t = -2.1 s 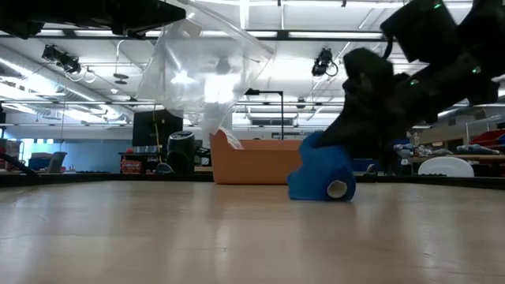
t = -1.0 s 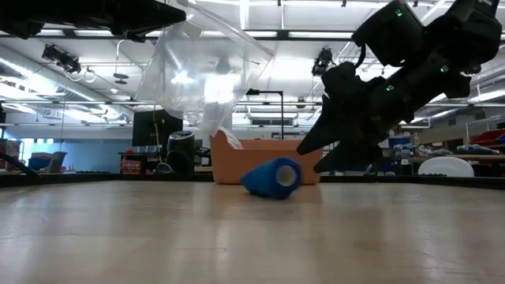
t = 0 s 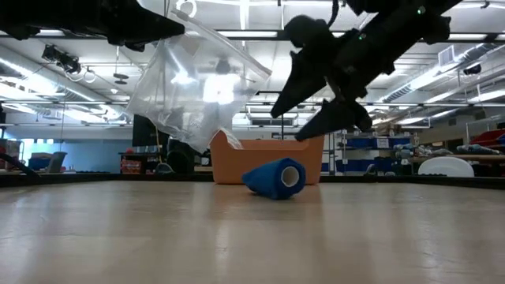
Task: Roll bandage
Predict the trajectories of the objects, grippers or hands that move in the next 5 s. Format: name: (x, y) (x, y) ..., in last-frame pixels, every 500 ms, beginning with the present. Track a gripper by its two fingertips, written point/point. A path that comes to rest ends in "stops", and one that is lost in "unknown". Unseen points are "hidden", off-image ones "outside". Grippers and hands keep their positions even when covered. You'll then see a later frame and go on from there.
blue bandage roll: (274, 178) (269, 178) (290, 153) (312, 90) (262, 26) (256, 5) (250, 14) (242, 28) (237, 33) (238, 25) (234, 29)
clear plastic zip bag: (197, 81) (197, 83) (197, 84) (195, 84) (190, 84) (192, 82) (174, 77) (150, 71) (137, 58) (142, 36) (151, 44)
robot's left gripper: (185, 30)/(185, 30) (185, 32)/(185, 32) (184, 33)/(184, 33) (182, 26)/(182, 26) (179, 23)/(179, 23) (178, 22)/(178, 22) (178, 20)/(178, 20) (180, 17)/(180, 17) (191, 8)/(191, 8) (200, 17)/(200, 17) (200, 14)/(200, 14)
robot's right gripper: (274, 117)/(296, 138) (251, 182)/(283, 196) (291, 193)/(295, 193) (343, 68)/(344, 70) (278, 24)/(278, 24) (277, 12)/(278, 11) (277, 31)/(277, 31) (268, 41)/(267, 41) (257, 56)/(256, 56) (269, 41)/(267, 42) (248, 31)/(246, 33)

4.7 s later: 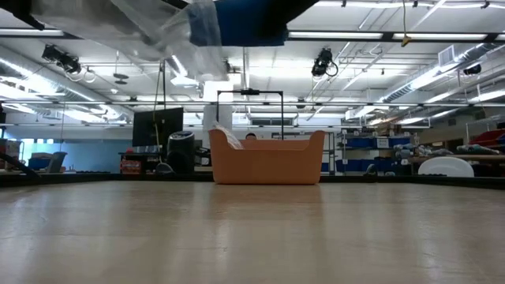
blue bandage roll: (238, 22) (232, 33) (231, 51) (241, 57) (248, 36) (235, 20) (234, 16) (254, 32) (271, 38) (274, 58) (257, 84)
clear plastic zip bag: (144, 28) (155, 55) (170, 73) (191, 62) (212, 47) (212, 24) (216, 13) (232, 22) (260, 29) (273, 45) (268, 61)
robot's left gripper: (199, 14)/(199, 14) (200, 9)/(200, 9) (209, 18)/(209, 18) (242, 20)/(242, 19) outside outside outside outside outside (216, 4)/(216, 4) (225, 2)/(225, 2)
robot's right gripper: (264, 38)/(262, 39) (245, 33)/(244, 36) (256, 66)/(255, 69) (262, 65)/(261, 71) (277, 22)/(269, 45) outside outside/(314, 18) outside outside outside (294, 23)/(294, 24)

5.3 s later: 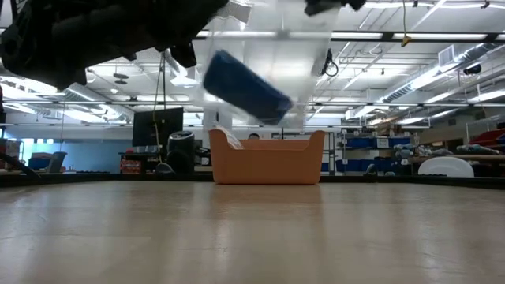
blue bandage roll: (248, 88) (273, 78) (295, 82) (297, 82) (283, 79) (270, 80) (276, 81) (287, 79) (288, 80) (284, 82) (279, 84)
clear plastic zip bag: (268, 60) (294, 59) (314, 62) (316, 62) (306, 63) (297, 68) (302, 67) (311, 61) (312, 61) (309, 64) (305, 67)
robot's right gripper: (309, 9)/(307, 17) outside outside outside outside (309, 6)/(309, 7) (332, 8)/(329, 15) outside outside outside outside/(311, 0)

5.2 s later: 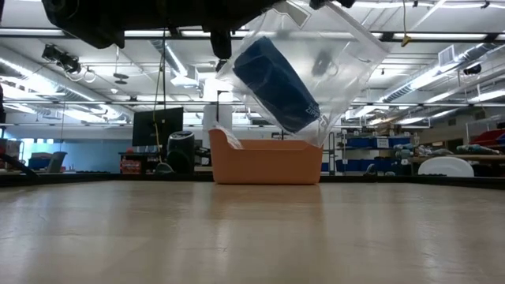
blue bandage roll: (277, 84) (282, 84) (285, 79) (286, 71) (287, 77) (269, 99) (257, 121) (273, 140) (263, 147) stops
clear plastic zip bag: (303, 69) (309, 67) (312, 61) (313, 52) (312, 57) (283, 80) (260, 104) (274, 127) (273, 136) stops
robot's left gripper: outside outside outside outside outside (260, 32)/(260, 32) (261, 74)/(261, 74) (267, 95)/(267, 95) (274, 97)/(274, 97) (269, 98)/(269, 98) (269, 98)/(269, 98)
robot's right gripper: (322, 5)/(321, 6) (349, 20)/(348, 22) (372, 31)/(370, 33) (391, 31)/(390, 33) (420, 37)/(410, 47) (400, 28)/(390, 40) (383, 27)/(376, 38) (385, 22)/(377, 35) (329, 23)/(336, 32) (283, 66)/(296, 81) (273, 85)/(284, 98)

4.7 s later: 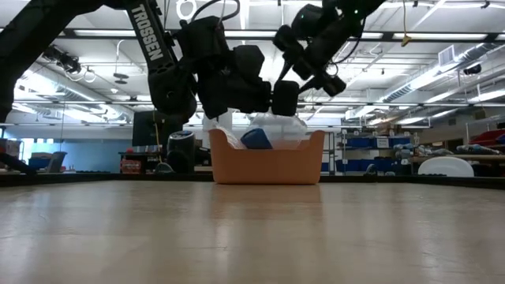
blue bandage roll: (260, 147) (259, 147) (258, 146) (257, 144) (265, 138) (279, 136) (280, 139) (267, 160) (265, 166) hidden hidden
clear plastic zip bag: (273, 140) (273, 140) (269, 140) (261, 137) (266, 127) (278, 123) (279, 126) (267, 147) (263, 153) (259, 150) (259, 150)
robot's left gripper: (268, 99)/(268, 99) (270, 98)/(270, 98) (272, 97)/(272, 97) (274, 100)/(275, 100) (291, 80)/(300, 82) (251, 34)/(252, 32) (234, 52)/(235, 51) (216, 60)/(216, 60) (216, 62)/(216, 61) (216, 60)/(216, 60) (207, 52)/(207, 51)
robot's right gripper: (278, 82)/(292, 95) (279, 91)/(291, 102) (268, 102)/(277, 111) (273, 103)/(273, 103) (276, 92)/(276, 92) (279, 89)/(279, 89) (279, 94)/(279, 94) (264, 117)/(264, 117) (259, 124)/(260, 125) (246, 104)/(252, 115) (266, 61)/(266, 62)

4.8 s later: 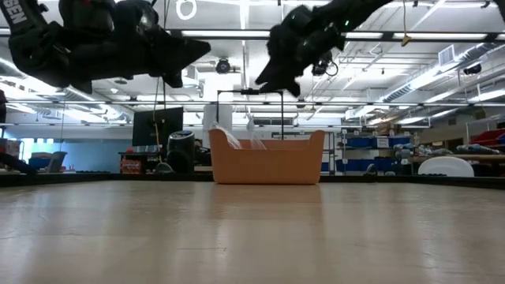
robot's left gripper: (211, 49)/(211, 48) (197, 54)/(197, 53) (163, 50)/(163, 49) (146, 58)/(145, 58) (135, 55)/(135, 55) (135, 68)/(135, 68) (138, 83)/(138, 83) (139, 82)/(139, 82) (139, 84)/(139, 84) (140, 81)/(140, 81) (140, 80)/(140, 79)
robot's right gripper: (255, 83)/(257, 92) (282, 53)/(282, 54) (338, 42)/(338, 42) (389, 37)/(389, 37) (394, 36)/(394, 36) (403, 41)/(403, 41) (401, 72)/(401, 72) (405, 74)/(405, 74) (394, 87)/(394, 87) (389, 90)/(389, 90) (389, 89)/(388, 89)

